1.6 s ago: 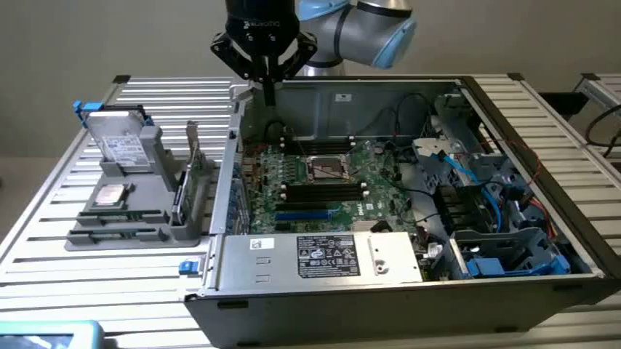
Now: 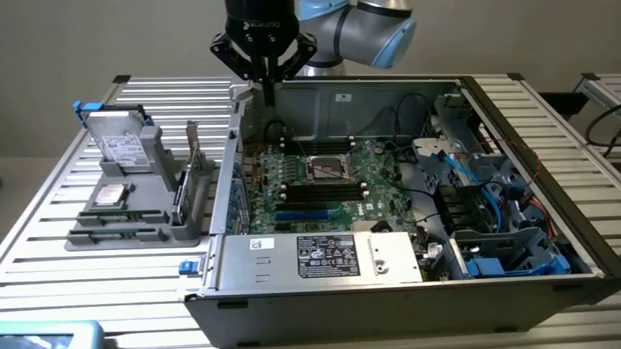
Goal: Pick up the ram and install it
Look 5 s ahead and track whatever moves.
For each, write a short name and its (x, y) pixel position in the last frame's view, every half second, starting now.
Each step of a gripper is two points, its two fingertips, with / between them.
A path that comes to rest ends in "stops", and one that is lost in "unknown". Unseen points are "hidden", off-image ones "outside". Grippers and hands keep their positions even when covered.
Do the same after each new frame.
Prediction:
gripper: (270, 103)/(270, 103) (264, 106)/(264, 106) (249, 109)/(249, 109) (233, 112)/(233, 112) (220, 117)/(220, 117) (206, 123)/(206, 123) (190, 128)/(189, 128) (173, 131)/(172, 131) (159, 137)/(159, 137) (147, 143)/(146, 143) (131, 147)/(130, 147)

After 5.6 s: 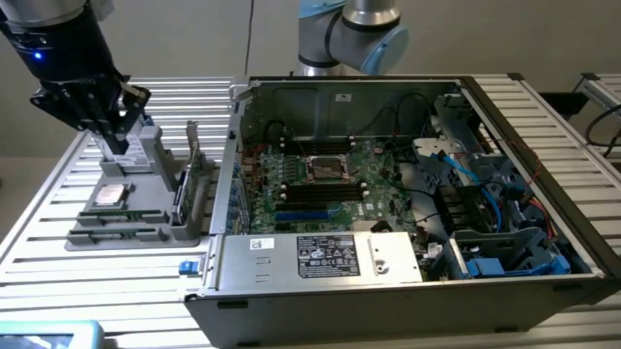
gripper: (122, 150)/(121, 150) (117, 153)/(116, 153) (108, 156)/(108, 156) (100, 158)/(99, 158) (92, 160)/(91, 160) (83, 163)/(83, 163) (77, 165)/(77, 165) stops

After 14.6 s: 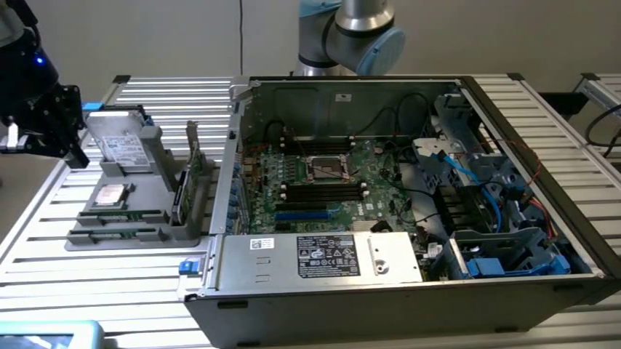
gripper: (80, 165)/(79, 166) (79, 165)/(79, 166) (79, 166)/(79, 166) (80, 163)/(77, 169) (81, 163)/(74, 177) (83, 170)/(77, 184) (92, 176)/(85, 191) (97, 182)/(92, 196) (100, 187)/(94, 202) (103, 192)/(97, 206) (108, 196)/(103, 210)

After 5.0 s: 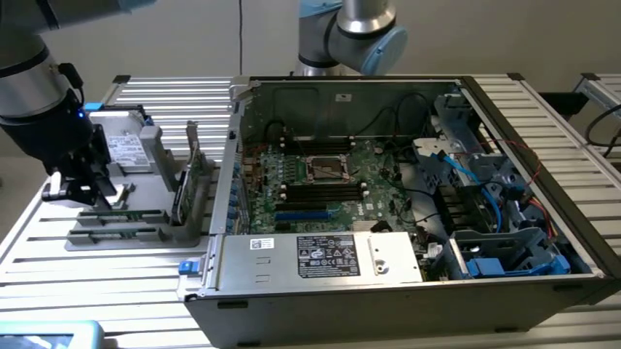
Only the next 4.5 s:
gripper: (108, 196)/(103, 210) (110, 199)/(105, 213) (110, 199)/(105, 214) (111, 199)/(106, 214) (113, 202)/(108, 217) (116, 206)/(111, 220) (118, 209)/(113, 223) (120, 213)/(115, 228) (122, 217)/(116, 232) (123, 221)/(118, 236)

